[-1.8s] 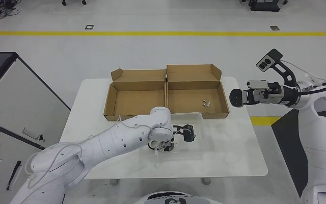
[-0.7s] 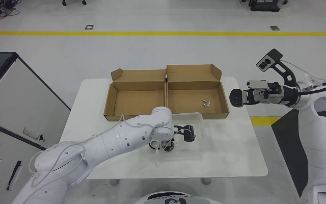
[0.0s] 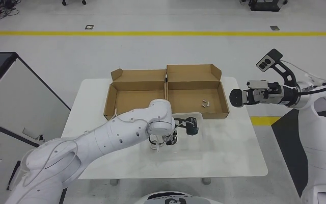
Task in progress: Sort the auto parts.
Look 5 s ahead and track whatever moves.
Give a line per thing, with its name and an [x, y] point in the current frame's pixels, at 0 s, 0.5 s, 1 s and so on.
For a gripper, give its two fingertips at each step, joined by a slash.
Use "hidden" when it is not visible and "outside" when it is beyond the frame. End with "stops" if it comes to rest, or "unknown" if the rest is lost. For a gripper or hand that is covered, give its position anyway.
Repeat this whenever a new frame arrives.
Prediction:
metal flange hub: [172, 140] [173, 135] [172, 125] [165, 112] [159, 93] [159, 88] [148, 78] [100, 62] [123, 79] [112, 82] [120, 87]
robot's left gripper: [171, 137]/[171, 139] [173, 132]/[173, 134] [171, 123]/[171, 125] [164, 110]/[164, 112] [159, 91]/[158, 93] [159, 83]/[158, 87] [149, 74]/[146, 78] [104, 57]/[97, 62] [125, 74]/[120, 80] [115, 80]/[109, 86] [141, 84]/[136, 89]

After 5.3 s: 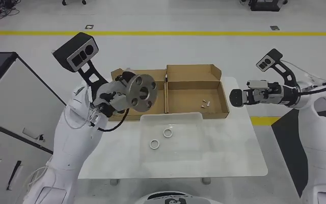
metal flange hub: [141, 93] [96, 85] [107, 79] [149, 57] [154, 69] [149, 82] [150, 90] [150, 97] [152, 102] [153, 104] [154, 105]
robot's left gripper: [143, 87]/[139, 92] [100, 76]/[93, 83] [109, 73]/[102, 79] [152, 48]/[151, 50] [151, 74]/[152, 75] [146, 78]/[148, 79] [150, 88]/[151, 90] [149, 96]/[150, 98] [152, 99]/[152, 101] [151, 99]/[154, 105] [150, 83]/[160, 104]

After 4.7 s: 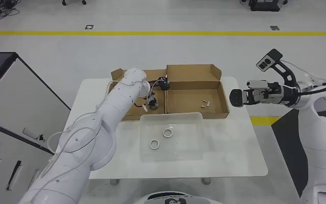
robot's left gripper: [149, 95]/[156, 108] [154, 77]/[164, 97] [158, 78]/[165, 100] [161, 91]/[169, 117] [159, 91]/[168, 116] [161, 101]/[167, 130] [164, 113]/[168, 134] [165, 125]/[166, 130] [166, 124]/[167, 131] [166, 124]/[168, 133] [166, 125]/[168, 136]

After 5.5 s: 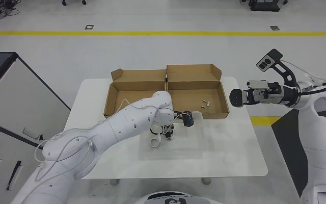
silver metal ring: [169, 136] [169, 136] [170, 136] [169, 136] [170, 131] [171, 125] [172, 119] [166, 99] [162, 85] [161, 82] [161, 82]
robot's left gripper: [168, 127]/[169, 139] [167, 127]/[168, 138] [169, 128]/[169, 138] [168, 128]/[168, 138] [167, 133]/[168, 134] [170, 121]/[170, 121] [171, 116]/[171, 116] [167, 98]/[167, 98] [170, 82]/[170, 82] [169, 76]/[169, 76] [169, 76]/[169, 76]

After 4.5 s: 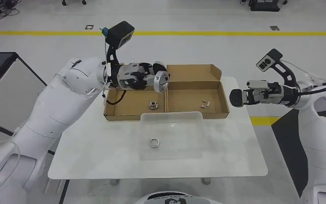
silver metal ring: [161, 82] [161, 82] [154, 71] [137, 66] [121, 61] [104, 56] [147, 71] [110, 61] [139, 56] [152, 42] [149, 65]
robot's left gripper: [169, 76]/[169, 76] [169, 76]/[169, 76] [163, 65]/[163, 65] [123, 50]/[123, 50] [160, 65]/[160, 65] [120, 45]/[119, 46] [157, 64]/[157, 65] [125, 51]/[125, 51] [150, 50]/[149, 50] [158, 37]/[158, 37] [146, 68]/[146, 68]

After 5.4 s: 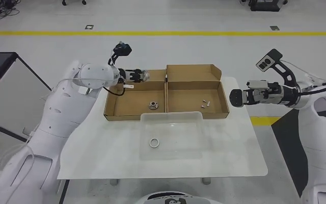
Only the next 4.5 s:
silver metal ring: [145, 75] [142, 86] [139, 95] [141, 102] [142, 106] [142, 106] [142, 106] hidden hidden hidden
robot's left gripper: [142, 76]/[143, 76] [142, 83]/[143, 83] [138, 97]/[138, 97] [139, 102]/[139, 102] [137, 102]/[142, 105] [133, 85]/[154, 96] [148, 75]/[164, 89] [147, 85]/[163, 104] [148, 102]/[163, 125] [151, 102]/[165, 128]

